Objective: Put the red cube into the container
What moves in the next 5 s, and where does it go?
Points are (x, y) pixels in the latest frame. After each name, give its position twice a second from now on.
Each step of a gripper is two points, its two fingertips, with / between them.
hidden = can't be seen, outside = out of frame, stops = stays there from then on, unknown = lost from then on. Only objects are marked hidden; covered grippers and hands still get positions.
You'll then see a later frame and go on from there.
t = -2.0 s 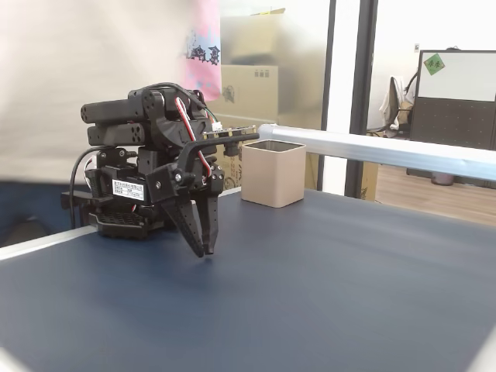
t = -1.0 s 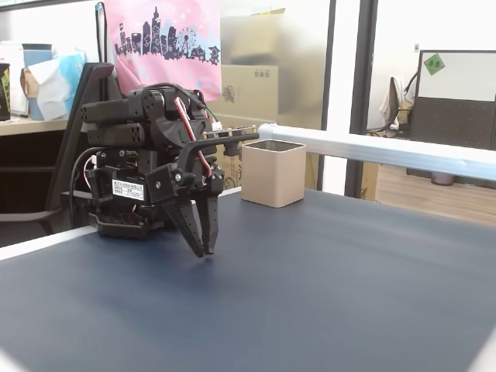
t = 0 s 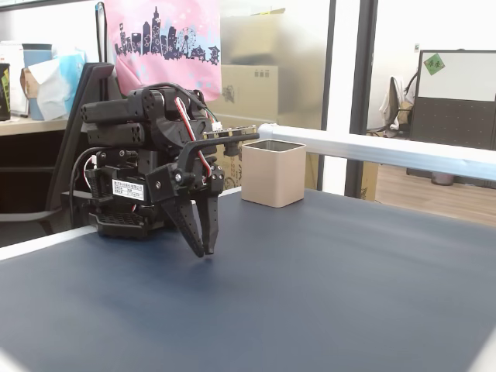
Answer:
gripper: (196, 257)/(196, 257) (196, 257)/(196, 257) (196, 257)/(196, 257) (196, 257)/(196, 257) (196, 257)/(196, 257) (231, 253)/(231, 253) (230, 220)/(230, 220) (138, 212)/(138, 212) (22, 205)/(21, 205) outside outside

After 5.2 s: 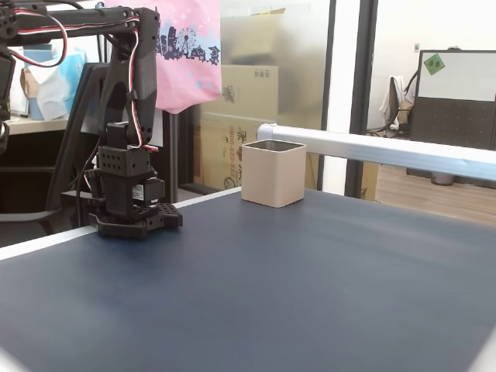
red cube: hidden hidden hidden hidden hidden hidden hidden (271, 170) (297, 143) (296, 129) (279, 126)
gripper: outside outside outside outside outside outside (4, 275)/outside (272, 188)/(284, 182) (309, 143)/(322, 138) (298, 128)/(308, 123) (279, 124)/(287, 120)

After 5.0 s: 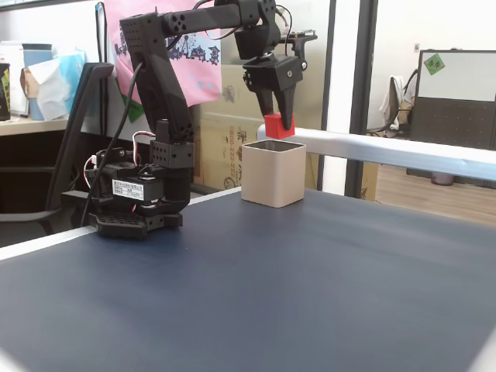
gripper: (279, 124)/(287, 120) (276, 123)/(284, 119) (276, 123)/(284, 119) (276, 123)/(287, 117) (276, 122)/(296, 112) (277, 119)/(302, 107) (276, 119)/(297, 109) (309, 119)/(310, 119) (289, 158)/(289, 158) (230, 221)/(231, 221) (208, 257)/(208, 257)

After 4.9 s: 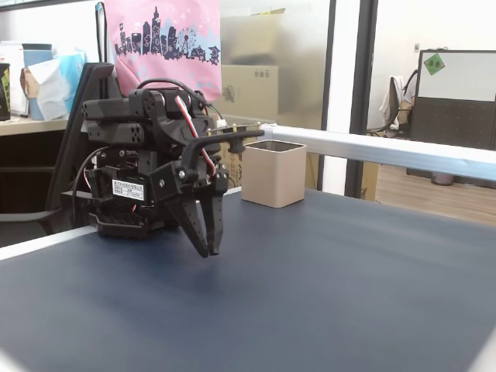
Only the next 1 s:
gripper: (214, 254)/(214, 254) (198, 257)/(198, 257) (197, 257)/(197, 257)

